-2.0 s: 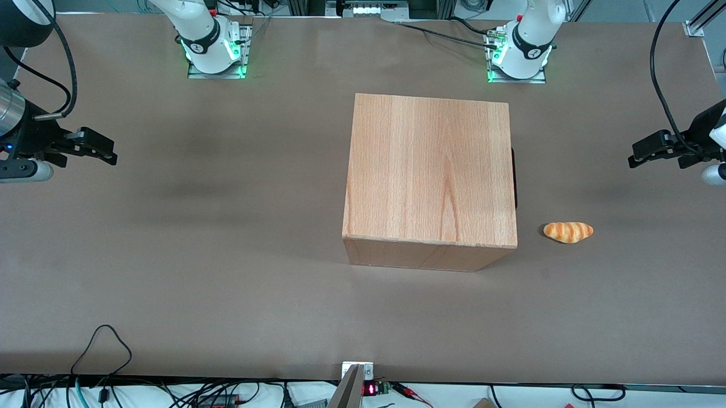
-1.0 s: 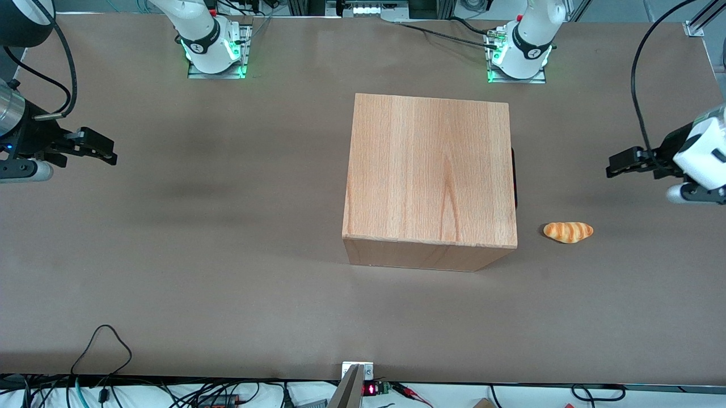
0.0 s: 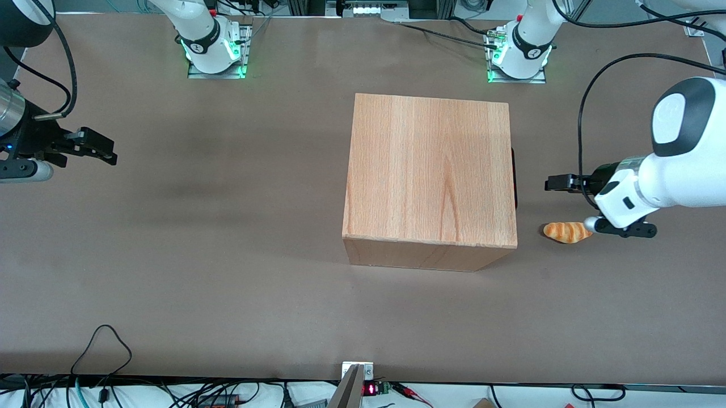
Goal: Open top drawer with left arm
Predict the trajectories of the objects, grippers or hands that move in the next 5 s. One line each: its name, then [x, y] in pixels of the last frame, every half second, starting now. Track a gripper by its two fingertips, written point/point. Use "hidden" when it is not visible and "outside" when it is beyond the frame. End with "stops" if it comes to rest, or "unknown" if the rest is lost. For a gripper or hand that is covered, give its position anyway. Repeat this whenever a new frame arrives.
wooden top drawer with black handle: [458, 185] [458, 185] [458, 185] [458, 185] [458, 185] [459, 185] [465, 185] [484, 185] [504, 187] [529, 188] [549, 189]
gripper: [547, 186]/[582, 190] [527, 177]/[560, 182] [513, 177]/[544, 182] [509, 179]/[538, 183] [505, 180]/[535, 184] [505, 181]/[534, 185] [510, 183]/[539, 185] [530, 190]/[557, 190] [551, 195]/[580, 195] [582, 197]/[609, 194] [598, 198]/[624, 194]

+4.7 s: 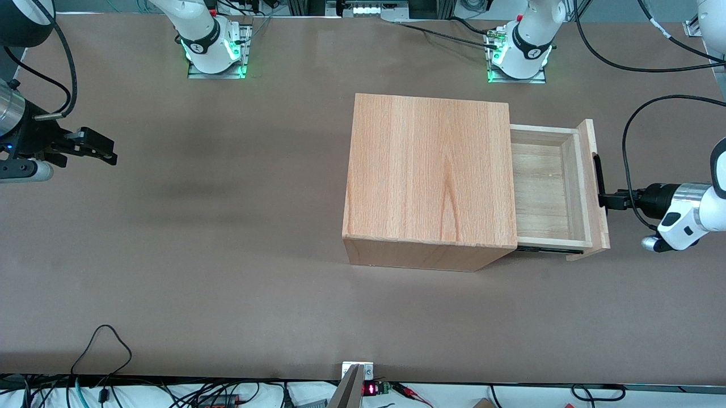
wooden top drawer with black handle: [541, 188] [557, 189] [564, 189] [569, 189] stops
gripper: [590, 197]/[617, 194] [605, 199]/[631, 195] [616, 199]/[642, 195] [618, 199]/[643, 195] [618, 200]/[643, 196] [623, 203]/[647, 199] [626, 199]/[651, 196] [644, 185]/[672, 183] [662, 176]/[700, 175] [618, 169]/[661, 165] [616, 156]/[663, 156]

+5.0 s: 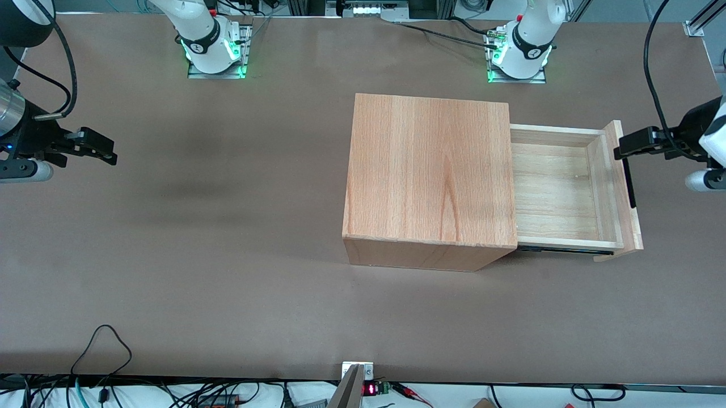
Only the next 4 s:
gripper: [616, 155]/[662, 155] [610, 157]/[656, 158] [621, 153]/[667, 152] [625, 150]/[671, 149] [623, 147]/[669, 150] [624, 146]/[670, 147] [618, 138]/[664, 140] stops

